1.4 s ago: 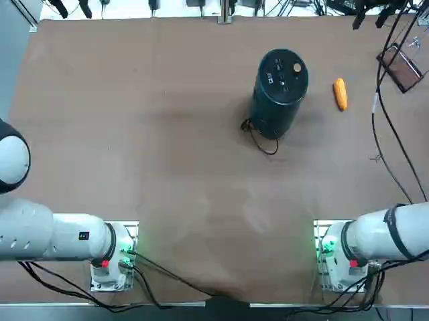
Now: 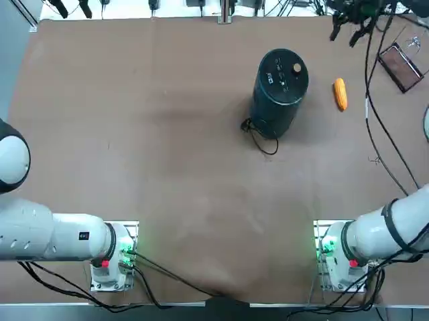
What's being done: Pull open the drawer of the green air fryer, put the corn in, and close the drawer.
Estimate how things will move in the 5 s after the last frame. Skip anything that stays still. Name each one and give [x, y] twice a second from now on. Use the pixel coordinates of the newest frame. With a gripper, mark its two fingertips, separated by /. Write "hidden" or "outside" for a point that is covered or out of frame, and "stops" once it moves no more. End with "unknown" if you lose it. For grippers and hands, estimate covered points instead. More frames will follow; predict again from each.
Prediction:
green air fryer drawer: [286, 108] [286, 108] [286, 108] [286, 108] [286, 108] [286, 108] [286, 108] [289, 106] [296, 101] [301, 98] [302, 98]
right gripper: [332, 39]/[351, 46] [323, 50]/[338, 61] [314, 60]/[326, 76] [308, 68]/[317, 87] [305, 74]/[313, 94] [303, 78]/[309, 98] [302, 80]/[306, 95] [305, 82]/[308, 92] [313, 79]/[316, 88] [318, 77]/[321, 85] [318, 75]/[324, 87]

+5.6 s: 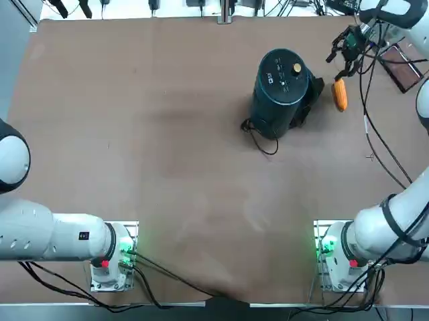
yellow corn cob: [340, 94] [340, 94] [340, 94] [340, 94] [340, 94] [340, 85] [331, 69] [316, 68] hidden [303, 93] [301, 96]
right gripper: [328, 62]/[337, 79] [337, 64]/[351, 78] [340, 74]/[355, 81] [334, 82]/[349, 87] [333, 89]/[346, 91] [333, 79]/[345, 80] [324, 61]/[336, 63] [305, 61]/[317, 64] [296, 66]/[308, 72] [297, 65]/[313, 75] [308, 65]/[324, 76]

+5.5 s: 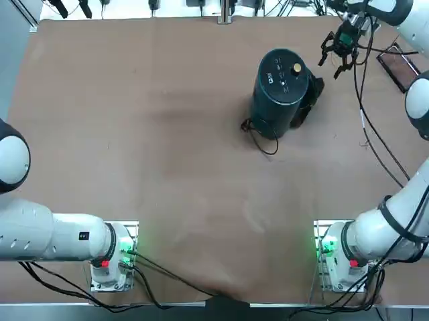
green air fryer drawer: [302, 98] [302, 98] [302, 98] [302, 98] [302, 98] [302, 98] [301, 98] [300, 99] [299, 100] [297, 101] [294, 102]
right gripper: [320, 65]/[335, 78] [320, 67]/[332, 84] [321, 74]/[331, 91] [318, 74]/[327, 91] [319, 77]/[324, 89] [319, 78]/[322, 88] [316, 75]/[321, 85] [316, 75]/[321, 85] [315, 77]/[320, 87] [313, 77]/[317, 88] [311, 78]/[315, 88]

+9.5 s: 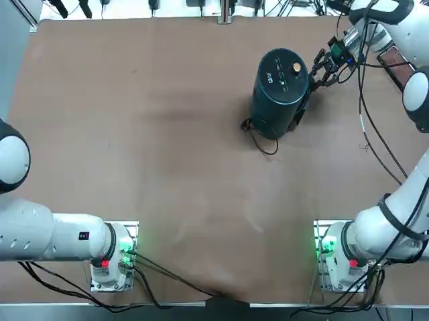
right gripper: [309, 79]/[313, 90] [307, 80]/[311, 90] [305, 81]/[309, 91] [304, 81]/[307, 91] [303, 82]/[307, 92] [302, 82]/[306, 92] [299, 68]/[307, 90] [304, 64]/[310, 84] [321, 52]/[333, 67] [338, 40]/[355, 49] [355, 28]/[377, 32]

